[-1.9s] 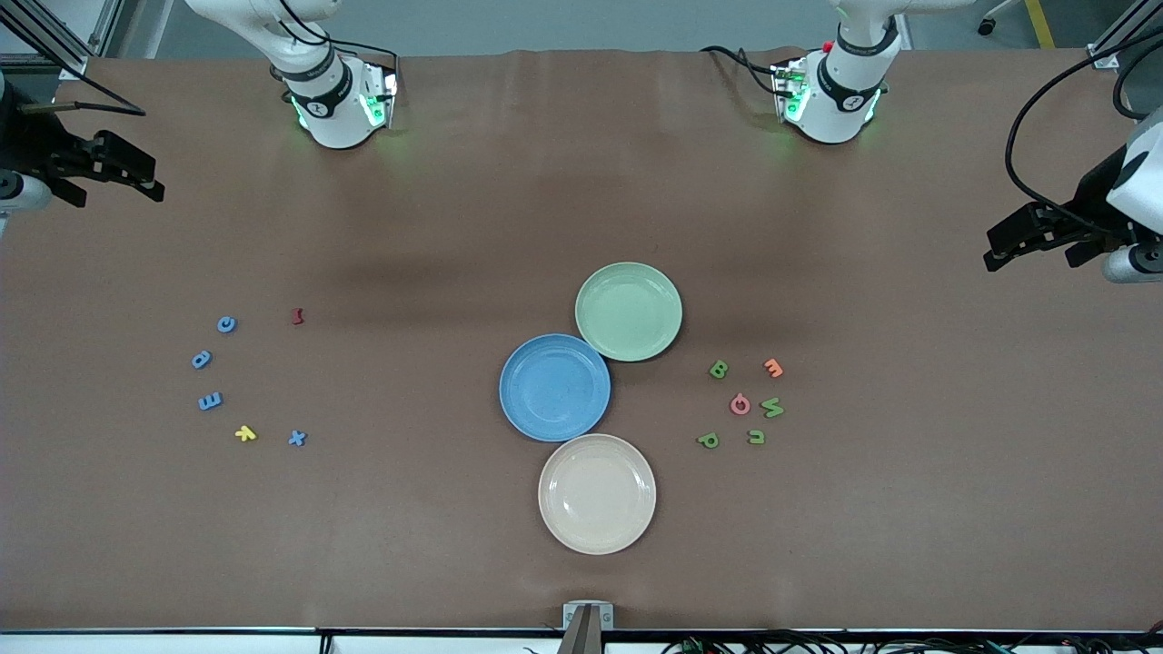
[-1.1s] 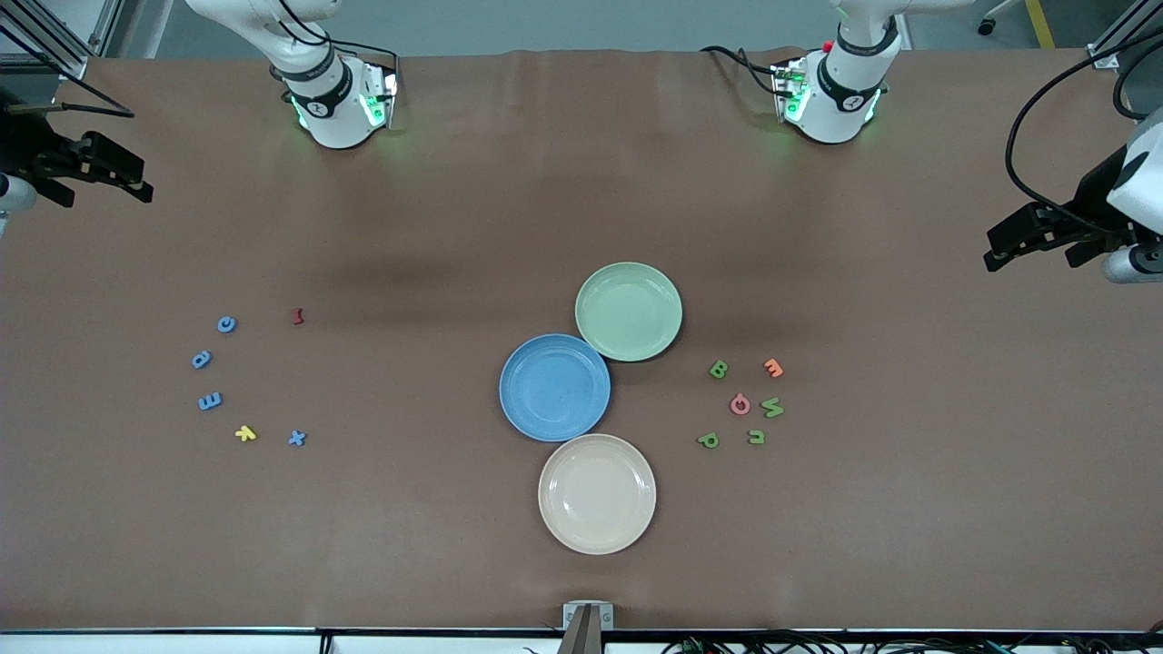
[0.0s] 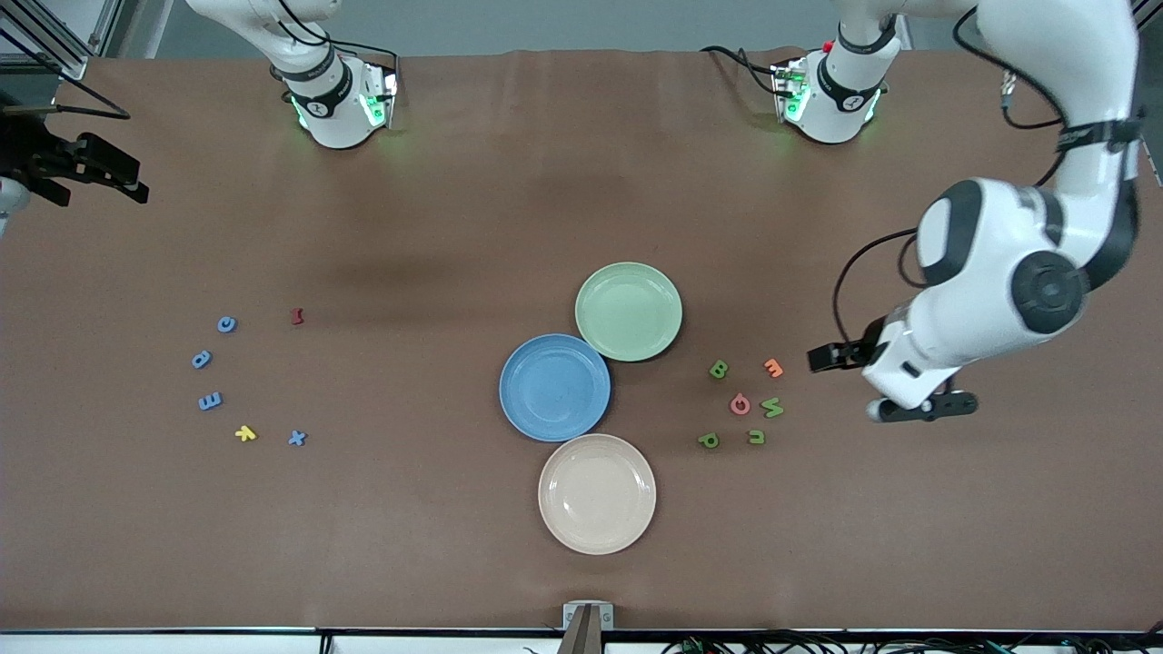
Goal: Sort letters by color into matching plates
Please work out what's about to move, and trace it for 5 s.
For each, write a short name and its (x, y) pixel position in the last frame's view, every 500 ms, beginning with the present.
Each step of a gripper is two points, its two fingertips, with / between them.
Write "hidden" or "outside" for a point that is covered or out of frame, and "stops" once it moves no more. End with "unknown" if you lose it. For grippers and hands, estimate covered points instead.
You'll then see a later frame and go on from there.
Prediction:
robot's left gripper: (814, 368)/(870, 362) (772, 400)/(823, 392) (758, 410)/(806, 403) (752, 424)/(796, 419) (746, 435)/(786, 430) (746, 439)/(777, 436) (753, 441)/(769, 440) (754, 446)/(769, 445) (713, 390)/(728, 388) (651, 328)/(665, 326) (626, 311)/(639, 309)
robot's right gripper: (74, 201)/(146, 198) (71, 212)/(142, 210) (69, 286)/(134, 288) (81, 337)/(140, 342) (104, 371)/(159, 376) (131, 380)/(181, 385) (181, 388)/(229, 384) (183, 398)/(231, 386) (182, 404)/(228, 390) (187, 404)/(224, 393) (196, 404)/(216, 398)

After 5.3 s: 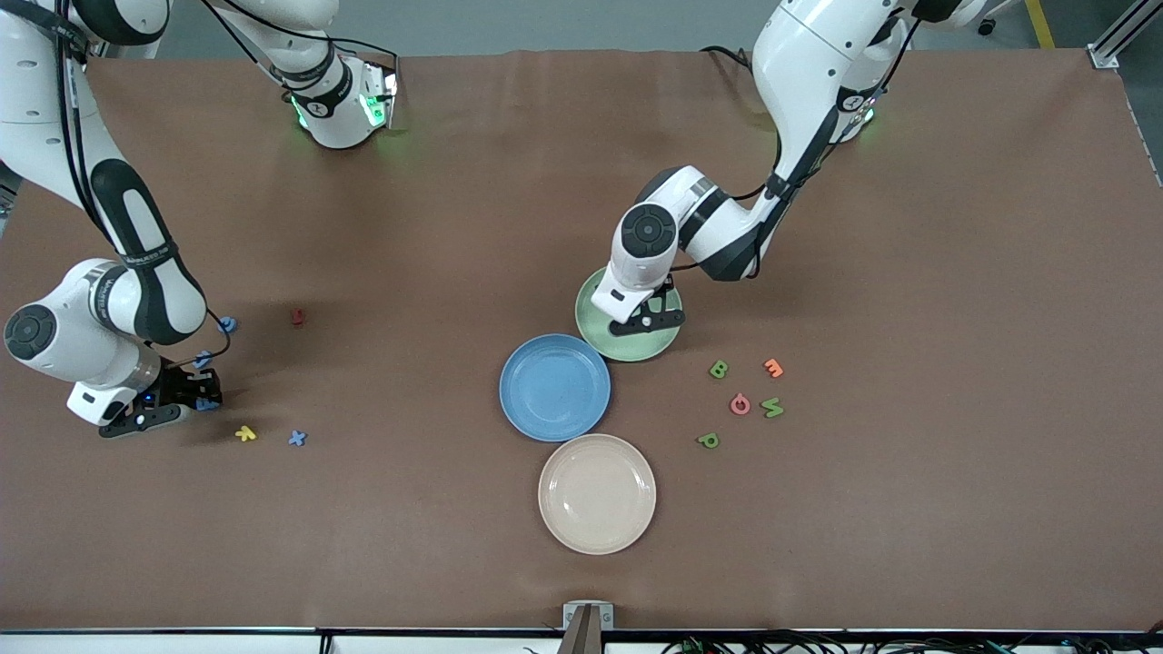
blue letter E: (207, 401) (209, 400) hidden hidden hidden hidden hidden (532, 389) stops
robot's left gripper: (624, 302)/(638, 299) (616, 306)/(650, 300) (667, 345)/(709, 339) (695, 366)/(736, 361) (697, 373)/(736, 369) (702, 373)/(730, 370) (706, 373)/(724, 371) (707, 374)/(725, 372) (661, 340)/(678, 336) (637, 311)/(654, 308) (642, 301)/(659, 298)
robot's right gripper: (197, 403)/(217, 397) (198, 400)/(219, 396) (279, 392)/(300, 393) (342, 384)/(363, 389) (379, 377)/(399, 384) (446, 363)/(465, 372) (514, 368)/(532, 378) (525, 371)/(545, 383) (497, 378)/(538, 403) (370, 394)/(417, 411) (247, 409)/(292, 424)

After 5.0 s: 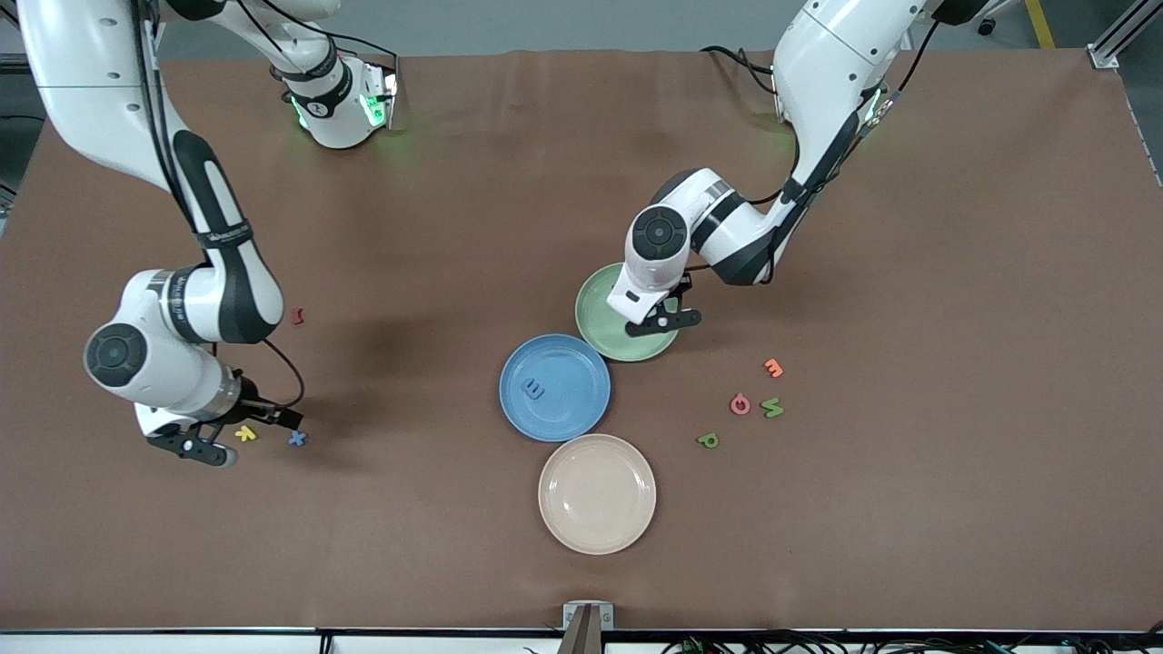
blue letter x: (296, 438) (296, 438) (296, 438) (296, 438) (296, 438) hidden hidden hidden (567, 385) stops
robot's left gripper: (641, 301)/(659, 298) (634, 304)/(673, 296) (679, 350)/(722, 344) (701, 396)/(744, 390) (698, 424)/(740, 418) (693, 440)/(734, 434) (687, 441)/(727, 435) (693, 443)/(721, 440) (697, 444)/(717, 442) (697, 448)/(717, 446) (674, 407)/(693, 403)
robot's right gripper: (249, 409)/(294, 424) (267, 420)/(310, 433) (277, 428)/(312, 435) (284, 429)/(312, 435) (291, 435)/(304, 438) (311, 432)/(323, 435) (426, 415)/(438, 421) (511, 388)/(522, 395) (564, 376)/(574, 384) (530, 378)/(561, 405) (386, 380)/(435, 400)

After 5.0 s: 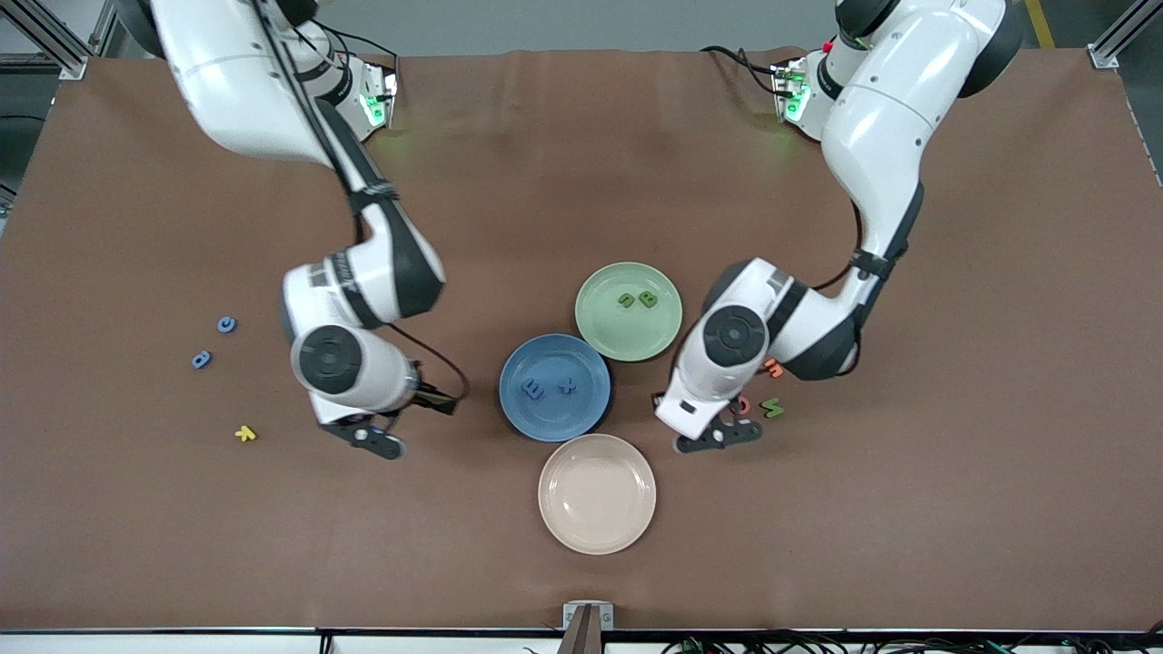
robot's left gripper: (676, 410)/(696, 406) (616, 345)/(635, 340) (603, 305)/(620, 299) (598, 295)/(616, 290) (595, 301)/(623, 292) (660, 336)/(689, 329) (742, 372)/(771, 365) (768, 399)/(795, 390) (767, 420)/(792, 410) stops
robot's right gripper: (392, 380)/(440, 401) (241, 358)/(294, 359) (164, 353)/(214, 337) (164, 365)/(209, 345) (170, 371)/(211, 352) (173, 368)/(208, 352) (174, 369)/(208, 353) (182, 373)/(218, 355) (183, 372)/(218, 354) (183, 371)/(215, 354) (185, 367)/(202, 358)

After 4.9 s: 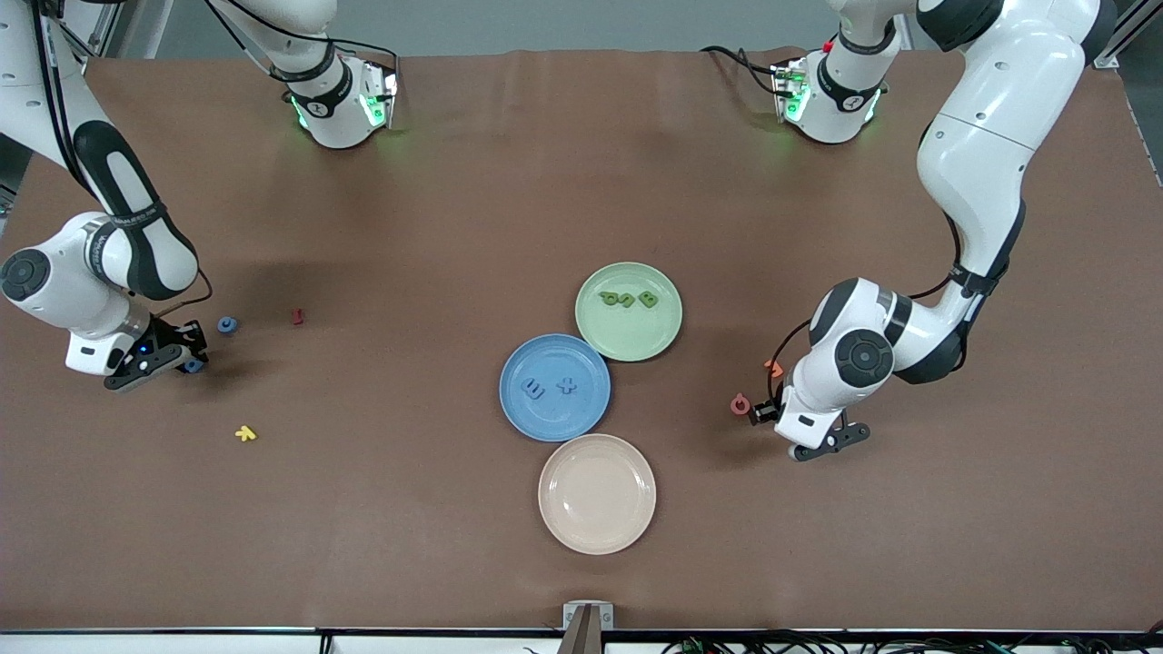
blue lowercase letter g: (193, 363) (217, 368) hidden hidden (583, 365) (585, 378) stops
robot's left gripper: (760, 418)/(792, 407) (761, 415)/(789, 405) (766, 414)/(783, 408) (746, 401)/(763, 395) (671, 357)/(688, 351) (635, 330)/(652, 324) (624, 326)/(641, 320) (622, 327)/(641, 322) (617, 331)/(649, 321) (642, 357)/(685, 342) (683, 383)/(730, 364)
robot's right gripper: (185, 367)/(202, 358) (205, 370)/(222, 361) (352, 378)/(371, 376) (517, 352)/(535, 358) (554, 346)/(580, 358) (496, 355)/(540, 375) (380, 343)/(430, 353) (269, 327)/(318, 324) (184, 322)/(232, 311) (198, 325)/(241, 315) (203, 328)/(237, 320)

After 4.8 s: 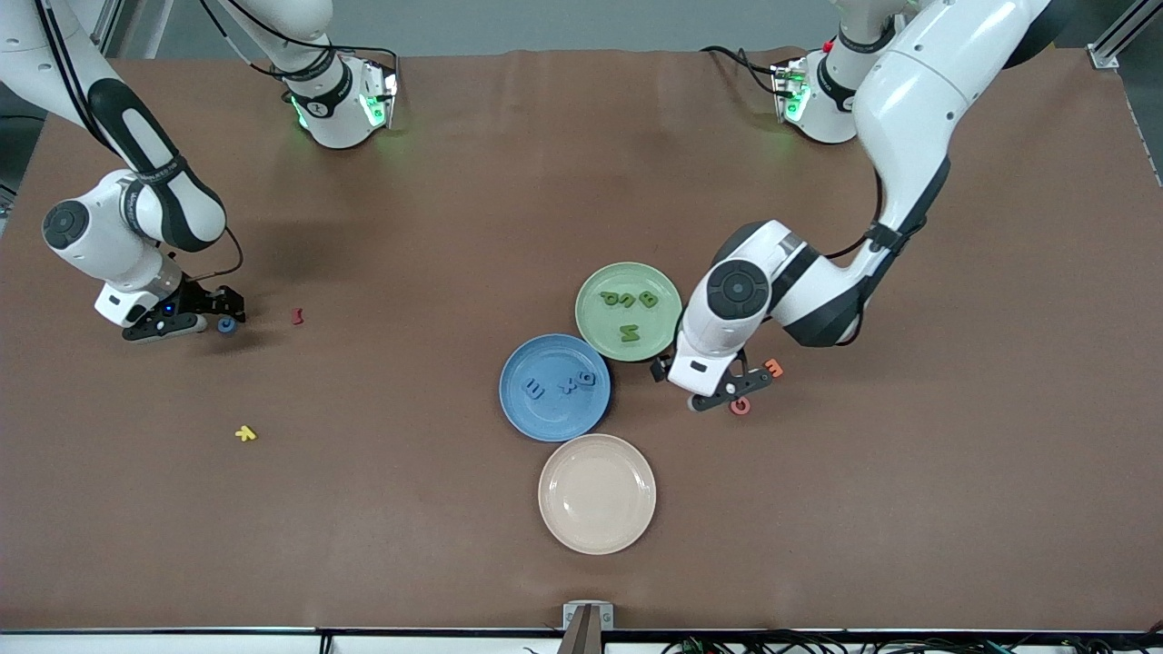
blue round letter G: (227, 325) (218, 327) (241, 340) (331, 363) (471, 347) (515, 356) (540, 362) stops
robot's left gripper: (669, 376)/(714, 358) (712, 395)/(759, 378) (741, 399)/(789, 387) (800, 403)/(849, 395) (881, 395)/(933, 392) (977, 322)/(1041, 320) (995, 271)/(1068, 272) (996, 265)/(1070, 268) (1000, 265)/(1074, 267) (1001, 264)/(1083, 267) (1007, 264)/(1089, 266)
robot's right gripper: (200, 327)/(240, 318) (211, 329)/(230, 324) (233, 339)/(249, 335) (319, 359)/(338, 360) (459, 342)/(476, 347) (518, 350)/(534, 358) (519, 342)/(555, 363) (496, 352)/(539, 375) (320, 368)/(375, 374) (166, 331)/(229, 337) (124, 339)/(191, 343)

